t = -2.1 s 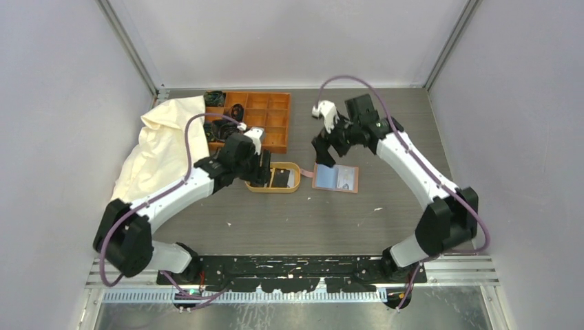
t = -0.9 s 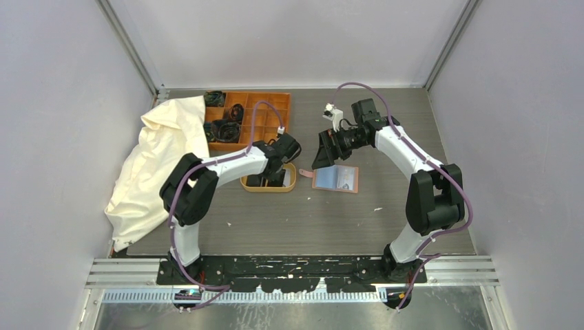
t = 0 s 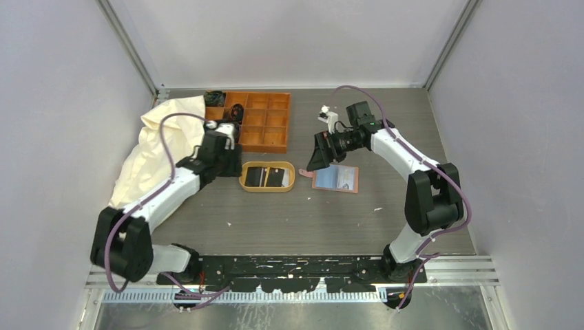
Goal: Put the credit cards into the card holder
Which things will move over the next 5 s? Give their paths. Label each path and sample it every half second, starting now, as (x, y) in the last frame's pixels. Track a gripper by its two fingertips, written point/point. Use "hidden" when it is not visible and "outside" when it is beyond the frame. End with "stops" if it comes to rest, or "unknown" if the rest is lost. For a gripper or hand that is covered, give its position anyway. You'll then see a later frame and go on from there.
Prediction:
robot's left gripper: (226, 168)/(242, 169) (233, 174)/(244, 172) (242, 179)/(243, 178) (243, 189)/(245, 188) stops
robot's right gripper: (307, 169)/(319, 163) (270, 172)/(285, 166) (258, 163)/(273, 165) (257, 173)/(267, 175) (252, 182)/(261, 184) (247, 180)/(253, 181) (245, 187)/(252, 188) (248, 191)/(257, 192) (253, 181)/(259, 183) (262, 180)/(267, 182) (272, 179)/(272, 179)

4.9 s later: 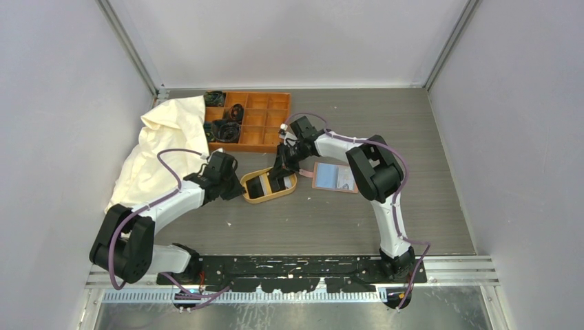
black credit card: (276, 181) (280, 177) (287, 170) (296, 163) (299, 160) (308, 155) (316, 150) stops
robot's left gripper: (243, 192)/(244, 191) (240, 182)/(252, 177) (245, 173)/(260, 173) (252, 157)/(262, 155) (259, 176)/(266, 172) (255, 138)/(268, 125) (257, 133)/(274, 120) (280, 133)/(303, 135) (287, 146)/(307, 164) (292, 149)/(311, 167) (293, 150)/(312, 167)
robot's right gripper: (270, 179)/(271, 179) (279, 173)/(279, 173) (287, 164)/(287, 164) (299, 160)/(299, 160) (300, 156)/(300, 156) (306, 153)/(306, 153) (320, 145)/(320, 145) stops

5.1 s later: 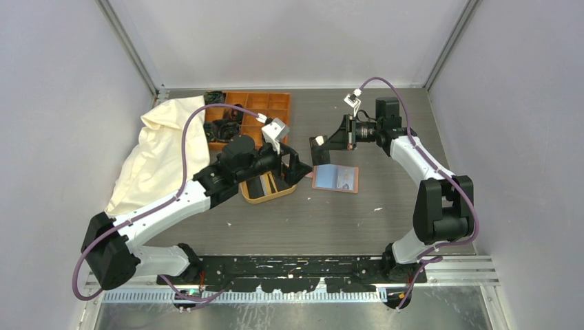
black credit card: (319, 150) (319, 150) (319, 149) (319, 145) (319, 142) (317, 143) (318, 146) (319, 150) (319, 151) (326, 153) (339, 157)
robot's left gripper: (293, 150)/(312, 167) (293, 151)/(312, 168) (295, 154)/(313, 169) (300, 147)/(311, 153) (305, 148)/(310, 153) (313, 151)/(314, 153) (317, 157)/(317, 158) (317, 162)/(317, 162) (317, 162)/(317, 162) (318, 162)/(318, 163) (298, 145)/(309, 156)
robot's right gripper: (321, 147)/(321, 147) (321, 147)/(321, 147) (321, 147)/(321, 147) (321, 141)/(321, 141) (321, 139)/(321, 139) (319, 139)/(319, 139) (319, 144)/(320, 143) (323, 143)/(324, 142) (325, 143)/(325, 142) (325, 143)/(325, 143) (343, 149)/(343, 149)

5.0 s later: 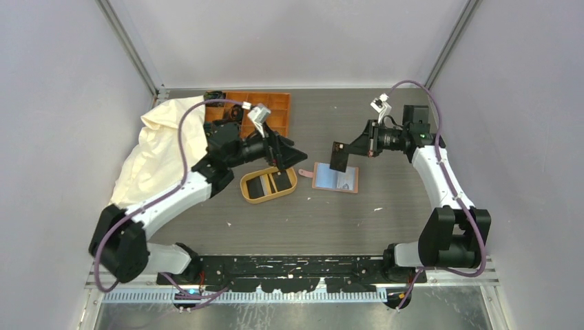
black credit card: (339, 157) (346, 179) (341, 179) (341, 178) (341, 175) (340, 176) (339, 175) (339, 172) (342, 169) (337, 171) (335, 175)
robot's left gripper: (295, 145)/(307, 156) (297, 172)/(310, 182) (305, 169)/(316, 176) (307, 171)/(317, 179) (310, 174)/(318, 180) (312, 175)/(319, 180) stops
robot's right gripper: (344, 150)/(344, 150) (350, 172)/(350, 172) (347, 172)/(347, 172) (347, 171)/(347, 171) (346, 169)/(346, 169) (345, 170)/(345, 170) (344, 169)/(344, 169) (345, 166)/(345, 166) (348, 163)/(348, 163) (344, 164)/(344, 164) (341, 170)/(341, 170)

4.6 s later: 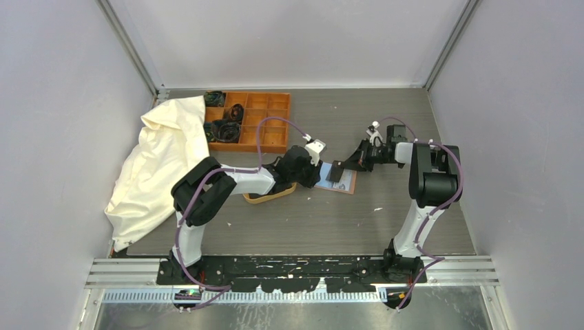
robot's left gripper: (314, 175)/(319, 178) (315, 175)/(320, 178) (315, 175)/(320, 178) (315, 175)/(320, 178) (315, 174)/(322, 179) (324, 183)/(327, 184) (340, 184)/(342, 185) (337, 180)/(340, 181) (332, 174)/(336, 176) (331, 181)/(335, 183) (347, 179)/(348, 180)

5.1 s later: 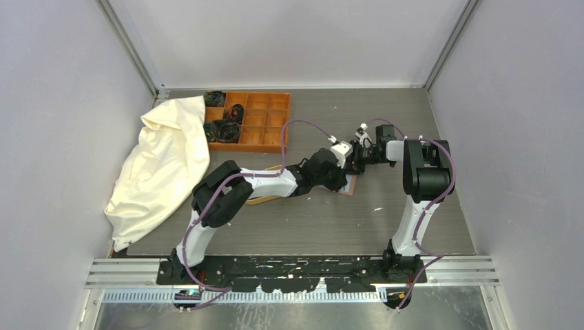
robot's left gripper: (345, 181)/(346, 182) (336, 176)/(339, 178) (329, 177)/(333, 179) (312, 162)/(314, 163) (312, 168)/(313, 169) (310, 171)/(312, 171) (311, 171)/(313, 172) (314, 178)/(315, 179) (312, 189)/(314, 190) (305, 178)/(311, 181) (321, 148)/(333, 148)
robot's right gripper: (333, 168)/(336, 171) (332, 168)/(336, 171) (333, 167)/(337, 170) (337, 167)/(339, 168) (337, 172)/(337, 172) (333, 174)/(333, 174) (330, 173)/(330, 173) (341, 151)/(345, 149) (336, 159)/(347, 154) (339, 172)/(342, 172) (341, 174)/(344, 174)

